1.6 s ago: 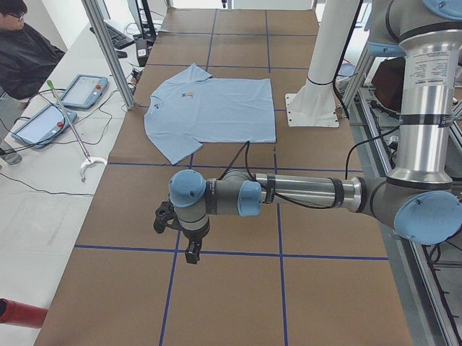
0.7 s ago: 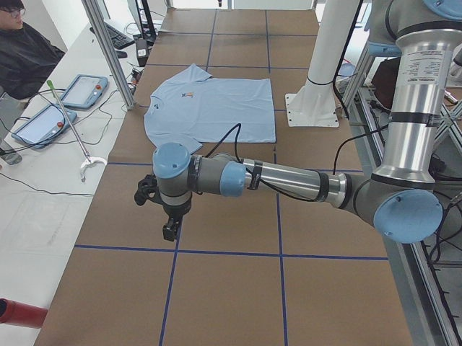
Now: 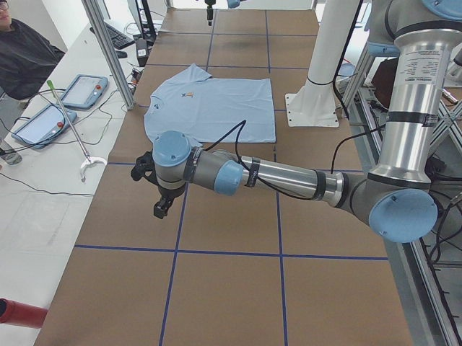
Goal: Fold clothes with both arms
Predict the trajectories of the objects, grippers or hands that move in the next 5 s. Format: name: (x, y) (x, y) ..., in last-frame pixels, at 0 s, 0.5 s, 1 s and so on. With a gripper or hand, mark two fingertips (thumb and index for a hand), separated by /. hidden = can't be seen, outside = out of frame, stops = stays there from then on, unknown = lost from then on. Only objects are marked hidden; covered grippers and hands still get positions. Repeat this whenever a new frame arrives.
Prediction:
robot's left gripper: (164, 213)/(179, 191) (160, 211)/(176, 189) (161, 212)/(177, 191) (162, 213)/(177, 191) (162, 212)/(177, 190) (162, 212)/(177, 190) (162, 212)/(177, 190) (162, 212)/(177, 190) (162, 212)/(177, 190) (161, 211)/(177, 190) (154, 206)/(170, 184)
robot's right gripper: (210, 27)/(209, 22) (202, 48)/(200, 42) (196, 60)/(195, 53) (195, 68)/(193, 61) (196, 69)/(195, 62) (196, 69)/(195, 64) (195, 67)/(195, 66) (193, 67)/(193, 67) (190, 84)/(190, 84) (179, 94)/(179, 94) (180, 98)/(181, 92)

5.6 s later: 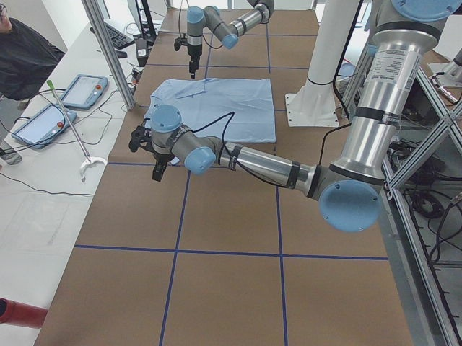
robot's left gripper: (160, 177)/(168, 157) (170, 165)/(173, 147) (173, 167)/(173, 151) (170, 168)/(170, 153) (171, 168)/(171, 153) (171, 167)/(172, 155) (171, 164)/(171, 157) (171, 159)/(172, 157) (174, 153)/(174, 153) (180, 131)/(180, 131) (175, 119)/(175, 118)
robot's right gripper: (194, 78)/(197, 70) (199, 60)/(202, 53) (200, 54)/(202, 47) stops

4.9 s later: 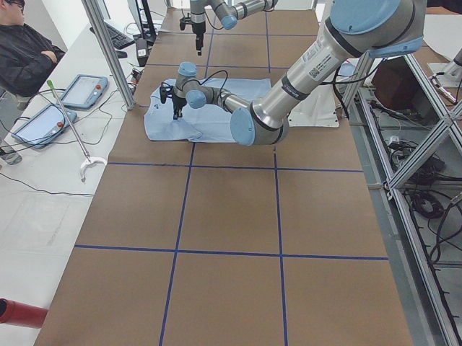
person's hand: (52, 53)/(56, 61) (81, 47)/(86, 53) (99, 45)/(105, 50) (99, 50)/(105, 55) (99, 52)/(105, 57) (98, 51)/(104, 56) (84, 52)/(91, 55) (75, 52)/(81, 55) (84, 51)/(91, 54) (91, 48)/(98, 51) (80, 57)/(87, 60)
robot's left gripper: (176, 119)/(176, 119) (175, 118)/(175, 118) (175, 117)/(175, 115) (177, 118)/(177, 106) (192, 121)/(192, 106) (214, 125)/(214, 110) (228, 128)/(229, 112) stops
robot's right gripper: (200, 56)/(202, 48) (201, 57)/(202, 49) (201, 58)/(203, 50) (202, 58)/(203, 51) (213, 55)/(214, 49) (240, 55)/(240, 48) (262, 72)/(262, 65) (269, 80)/(268, 73) (269, 85)/(268, 77) (267, 85)/(267, 78) (266, 83)/(266, 81)

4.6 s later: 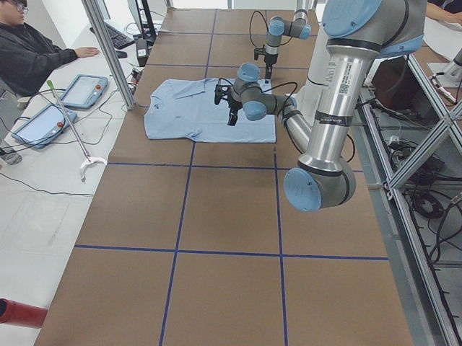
person's hand: (93, 48)/(100, 50) (75, 60)/(82, 63) (58, 72)/(65, 75) (55, 75)/(62, 78) (52, 77)/(58, 81) stops
robot's left gripper: (229, 125)/(230, 109) (229, 125)/(230, 109) (229, 125)/(231, 110) (229, 126)/(230, 110) (229, 126)/(230, 110) (229, 126)/(230, 110) (235, 126)/(234, 110) (267, 129)/(262, 115) (277, 137)/(272, 124) (274, 144)/(270, 131) (274, 145)/(270, 133)

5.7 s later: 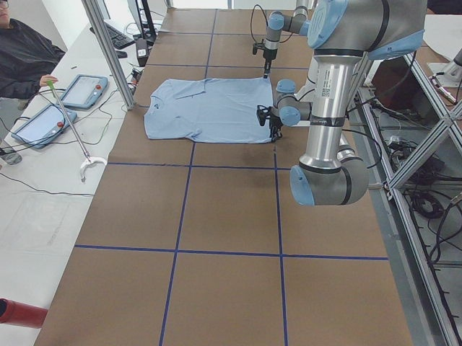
light blue t-shirt: (212, 110) (212, 110) (212, 109) (222, 105) (223, 107) (224, 109) (224, 110) (219, 111) (213, 112) (209, 113) (207, 112)
person's hand: (52, 77)/(58, 81) (52, 77)/(58, 81) (52, 77)/(58, 81) (52, 77)/(58, 81) (52, 77)/(58, 81) (52, 77)/(58, 81) (52, 77)/(58, 81) (52, 76)/(59, 80) (53, 76)/(59, 80) (61, 72)/(68, 76) (86, 63)/(94, 67)
robot's left gripper: (273, 143)/(271, 136) (272, 139)/(271, 139) (274, 130)/(273, 130) (281, 120)/(281, 120) (302, 114)/(302, 114) (293, 114)/(293, 113) (259, 118)/(259, 118) (234, 119)/(234, 118) (204, 128)/(204, 128) (187, 139)/(188, 138) (183, 136)/(183, 136)
robot's right gripper: (265, 79)/(265, 79) (264, 78)/(264, 78) (266, 74)/(266, 74) (275, 66)/(275, 65) (284, 60)/(284, 60) (275, 61)/(275, 61) (250, 64)/(251, 64) (228, 64)/(228, 64) (209, 68)/(209, 68) (194, 74)/(194, 73) (189, 75)/(189, 75)

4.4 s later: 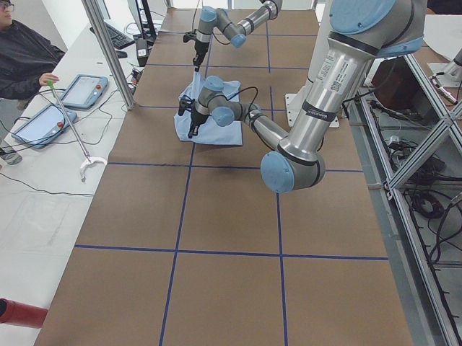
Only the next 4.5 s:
person's hand: (53, 75)/(59, 79) (83, 64)/(91, 68) (87, 63)/(95, 67) (89, 63)/(97, 68) (90, 64)/(98, 68) (90, 65)/(98, 70) (90, 66)/(97, 72) (91, 66)/(98, 72) (93, 64)/(101, 69) (94, 64)/(102, 68)
robot's left gripper: (190, 137)/(190, 137) (184, 137)/(184, 137) (183, 134)/(183, 134) (181, 132)/(181, 132) (179, 135)/(179, 134) (179, 135)/(180, 130) (179, 132)/(181, 118) (183, 126)/(185, 112) stops
robot's right gripper: (197, 72)/(197, 72) (190, 76)/(190, 76) (185, 72)/(186, 72) (186, 71)/(186, 71) (188, 73)/(188, 73) (186, 74)/(189, 72) (189, 73)/(195, 68) (219, 71)/(223, 66) (233, 80)/(236, 74) (233, 84)/(235, 78)

